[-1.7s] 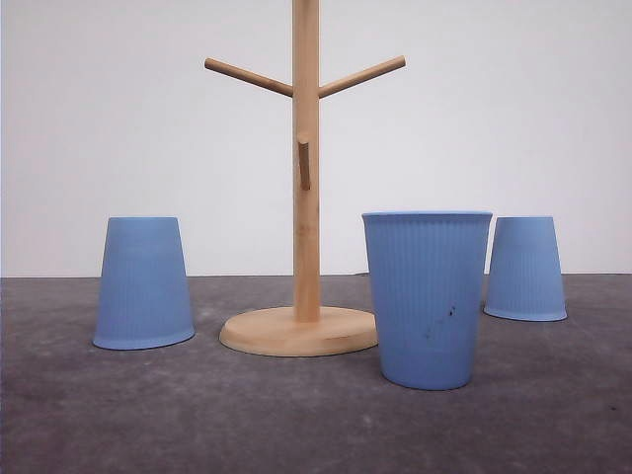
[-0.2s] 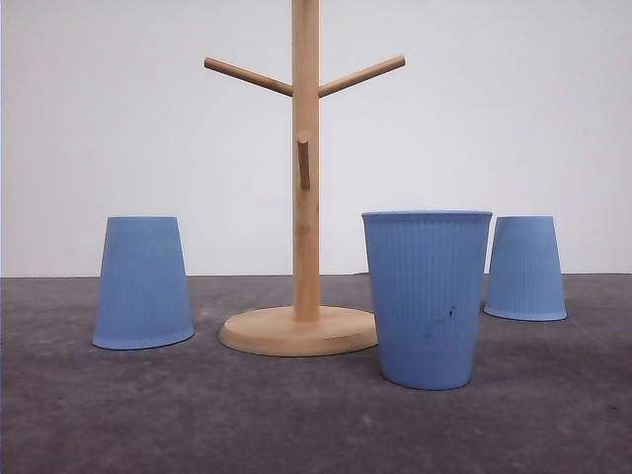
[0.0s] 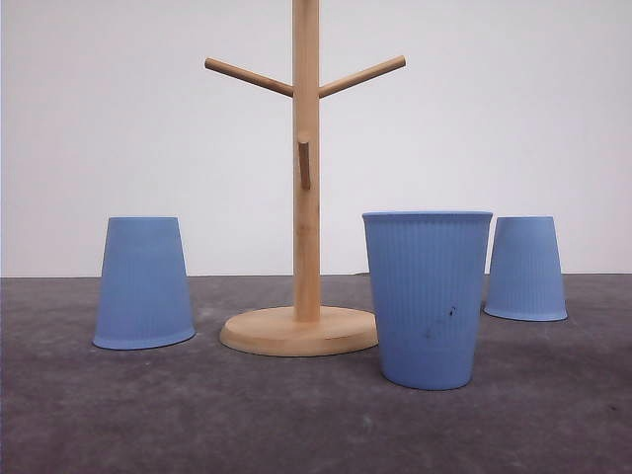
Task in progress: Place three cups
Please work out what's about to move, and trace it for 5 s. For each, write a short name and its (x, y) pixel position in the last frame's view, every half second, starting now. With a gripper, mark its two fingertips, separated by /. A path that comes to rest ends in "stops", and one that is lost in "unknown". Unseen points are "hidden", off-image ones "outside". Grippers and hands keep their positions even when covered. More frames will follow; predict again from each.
blue ribbed cup: (144, 283) (144, 283) (144, 283) (146, 277) (148, 270) (142, 249) (110, 125) (135, 65) (196, 85) (223, 103) (221, 104)
left gripper: outside outside (148, 164)/(65, 200) (164, 191)/(82, 224) (179, 219)/(98, 249) (184, 228)/(103, 256) (144, 92)/(85, 144) (157, 23)/(123, 94) (211, 45)/(187, 119) (240, 60)/(214, 139) (225, 45)/(186, 134)

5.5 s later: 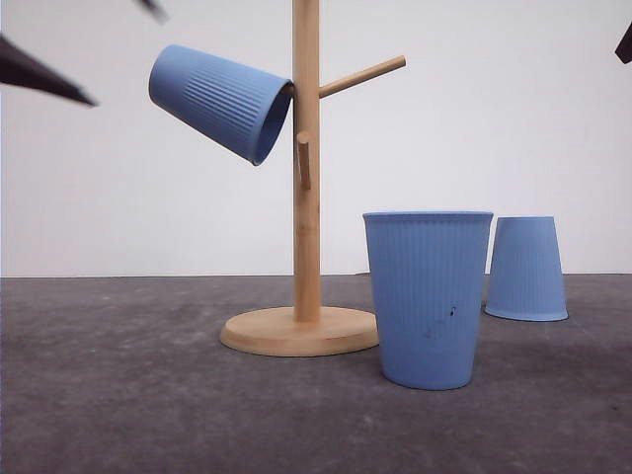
blue ribbed cup: (525, 269) (525, 269) (525, 269) (525, 269) (524, 246) (524, 189) (571, 106) (501, 71) (440, 52) (409, 76) (390, 94)
left gripper: (164, 18)/(97, 104) (59, 95)/(14, 147) (35, 112)/(0, 158) (33, 113)/(0, 159) (33, 111)/(0, 158) (38, 106)/(0, 154) (44, 99)/(0, 148) stops
right gripper: (615, 52)/(624, 63) (601, 80)/(609, 89) (541, 134)/(594, 146) (502, 201)/(571, 216) (485, 226)/(553, 240) (483, 178)/(553, 195) (537, 69)/(604, 133) (473, 31)/(519, 103) (417, 9)/(447, 88) (387, 32)/(419, 112) (369, 46)/(404, 131)

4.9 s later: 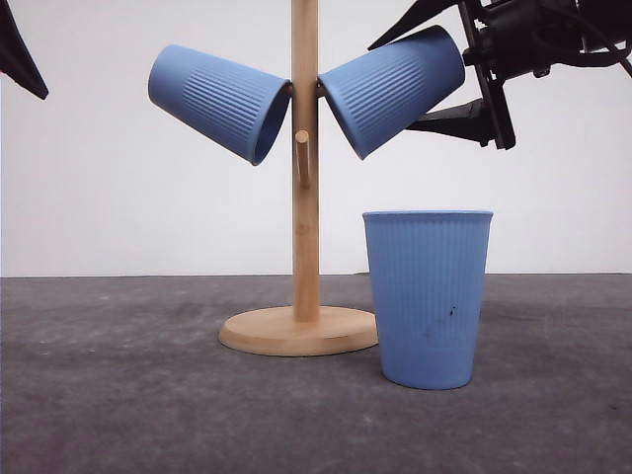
blue ribbed cup: (427, 298) (427, 298) (427, 298) (427, 298) (430, 284) (402, 195) (306, 53) (240, 5) (224, 0) (245, 4) (254, 36)
left gripper: (46, 97)/(0, 146) (46, 97)/(0, 146) (41, 104)/(0, 152) (37, 109)/(0, 156) (36, 110)/(0, 157) (53, 74)/(23, 138) (138, 0)/(124, 86) (257, 0)/(254, 65) (298, 0)/(301, 62) (301, 0)/(300, 67) (317, 4)/(278, 116)
right gripper: (368, 48)/(403, 128) (369, 39)/(408, 138) (398, 44)/(460, 144) (428, 164)/(518, 232) (442, 233)/(505, 279) (419, 207)/(443, 233) (322, 108)/(331, 128) (262, 32)/(267, 46) (247, 0)/(248, 10) (333, 0)/(331, 55) (454, 34)/(466, 116)

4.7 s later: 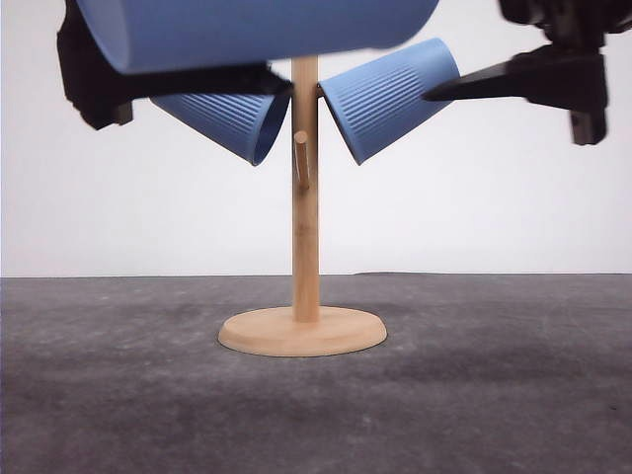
blue ribbed cup: (257, 10) (252, 59) (289, 97) (292, 158) (298, 172) (305, 186) (293, 186) (295, 186) (297, 186) stops
left gripper: (301, 0)/(293, 87) (331, 8)/(265, 142) (351, 60)/(315, 164) (340, 119)/(318, 209) (347, 109)/(319, 215) (354, 98)/(319, 222) (224, 56)/(149, 163) (75, 35)/(13, 83) (53, 42)/(2, 72) outside outside
right gripper: (425, 0)/(423, 96) (479, 64)/(505, 134) (480, 67)/(504, 135) (480, 67)/(504, 135) (480, 67)/(504, 135) (480, 67)/(504, 135) (491, 96)/(519, 156) (538, 163)/(570, 191) (583, 199)/(608, 203) (588, 197)/(603, 203) (589, 197)/(598, 203)

